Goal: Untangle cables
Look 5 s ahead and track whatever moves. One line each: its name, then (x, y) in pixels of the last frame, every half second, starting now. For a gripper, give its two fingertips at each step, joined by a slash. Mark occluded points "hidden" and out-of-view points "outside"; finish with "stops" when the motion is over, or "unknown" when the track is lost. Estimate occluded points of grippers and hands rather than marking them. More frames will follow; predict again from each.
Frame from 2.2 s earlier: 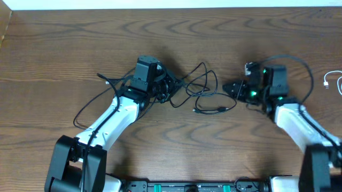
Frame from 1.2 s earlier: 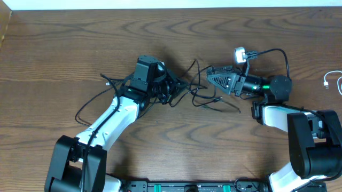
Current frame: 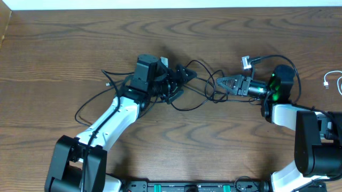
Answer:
shorter black cable: (203, 87) (203, 87) (202, 87) (202, 87) (202, 87) (201, 87) (201, 87) (197, 87) (189, 78) (186, 74) (185, 75)
longer black cable: (156, 97) (156, 97) (156, 97) (156, 97) (156, 97) (156, 97) (156, 97) (160, 99) (162, 101) stops
robot's left gripper: (184, 90)/(197, 75) (184, 89)/(198, 75) (192, 75)/(203, 60) (205, 75)/(209, 60) (212, 71)/(214, 64) (213, 72)/(214, 67) (213, 72)/(213, 72) (195, 60)/(195, 60) (165, 35)/(165, 34) (146, 39)/(146, 39) (158, 56)/(158, 57)
robot's right gripper: (218, 81)/(218, 81) (219, 82)/(219, 82) (218, 85)/(218, 85) (218, 85)/(218, 85) (215, 86)/(215, 86) (215, 87)/(215, 87) (215, 86)/(215, 86) (219, 95)/(219, 95) (232, 103)/(232, 103) (234, 96)/(241, 104) (237, 84)/(250, 82)

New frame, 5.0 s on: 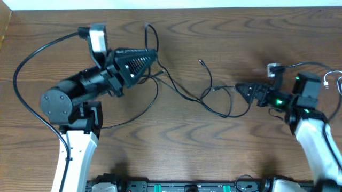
shorter black cable: (185, 75) (189, 77) (186, 76) (182, 75) (179, 76) (180, 74) (188, 67) (209, 58) (207, 65) (201, 70) (203, 74)
longer black cable: (163, 101) (163, 101) (163, 101) (163, 101) (163, 101) (163, 101) (165, 102) (172, 107) (176, 111) stops
robot's left gripper: (157, 55)/(157, 56) (176, 66)/(175, 67) (174, 65)/(173, 66) (168, 79)/(168, 81) (168, 80)/(167, 82) (168, 82)/(168, 83) (180, 100)/(180, 102) (187, 60)/(187, 60) (190, 51)/(190, 51) (193, 50)/(194, 50) (202, 53)/(202, 53)
robot's right gripper: (237, 85)/(249, 85) (214, 88)/(228, 77) (177, 94)/(186, 86) (175, 81)/(187, 76) (161, 90)/(177, 81) (157, 85)/(160, 83) (184, 64)/(184, 64) (202, 87)/(202, 87) (188, 96)/(188, 96) (183, 94)/(183, 94) (183, 90)/(185, 88)

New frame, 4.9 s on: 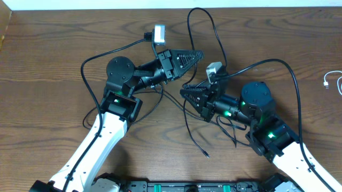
shorter black cable: (203, 75) (205, 73) (211, 74) (210, 82) (206, 84) (203, 86) (206, 85) (219, 73) (256, 59) (293, 45) (309, 34)
robot's left gripper: (202, 54)/(202, 53) (208, 57)/(208, 57) (208, 58)/(208, 58) (200, 61)/(200, 60) (198, 60)/(198, 59) (198, 59)/(198, 58) (201, 60)/(201, 59) (200, 71)/(202, 52) (186, 82)/(193, 62) (184, 90)/(192, 69) (184, 90)/(192, 69)
robot's right gripper: (182, 91)/(184, 89) (183, 87)/(186, 83) (191, 82)/(191, 82) (194, 85)/(196, 84) (191, 88)/(196, 84) (188, 91)/(196, 84) (191, 86)/(195, 83) (200, 80)/(200, 80) (245, 50)/(245, 50) (296, 17)/(296, 17) (314, 2)/(314, 2)

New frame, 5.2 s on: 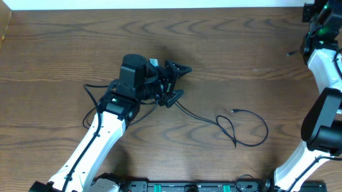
shorter black cable: (315, 29) (302, 48) (299, 38) (301, 38) (301, 38) (301, 38) (301, 37) (304, 31) (305, 29) (305, 28) (310, 33)
robot's right gripper: outside (288, 38)/(294, 38) (287, 25)/(313, 30) (279, 61)/(301, 73) (271, 77)/(289, 86) (271, 85)/(280, 90) (278, 79)/(278, 79) (299, 24)/(299, 24) (319, 23)/(319, 23) outside (304, 17)/(323, 26)

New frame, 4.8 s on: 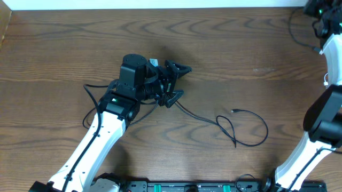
shorter black cable: (309, 30) (312, 38) (313, 36) stops
longer black cable: (176, 111) (176, 111) (176, 111) (176, 111) (176, 111) (173, 109) (166, 103) (167, 100) (169, 97) stops
robot's left gripper: (184, 90)/(192, 69) (184, 90)/(192, 69) (184, 90)/(192, 69) (182, 87)/(188, 65) (162, 74)/(172, 59) (134, 94)/(148, 80) (125, 115)/(141, 96) (121, 116)/(138, 97) (140, 102)/(164, 96) (144, 103)/(162, 101) (152, 102)/(153, 102)
robot's right gripper: outside (291, 7)/(311, 15) outside/(328, 0) (292, 48)/(317, 62) (250, 99)/(274, 109) (217, 127)/(232, 129) (194, 100)/(194, 100) (214, 70)/(214, 70) (218, 71)/(218, 71) (218, 72)/(218, 72) (218, 75)/(219, 74)

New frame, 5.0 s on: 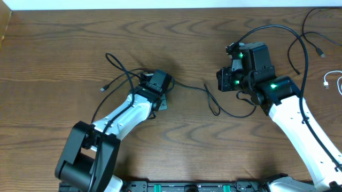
longer black cable: (171, 97) (181, 98) (194, 93) (203, 89) (201, 98) (197, 98) (198, 95) (202, 78) (221, 51) (243, 21) (243, 29)
robot's left gripper: (152, 102)/(153, 102) (156, 81)/(157, 81) (175, 55)/(176, 55) (196, 61)/(204, 54) (182, 69)/(198, 60) (142, 69)/(158, 57) (129, 86)/(144, 71) stops
robot's right gripper: (218, 75)/(219, 74) (220, 85)/(230, 85) (219, 99)/(237, 100) (214, 103)/(235, 105) (205, 99)/(228, 103) (191, 100)/(215, 98) (198, 101)/(213, 101) (211, 78)/(211, 78) outside outside (255, 17)/(255, 17)

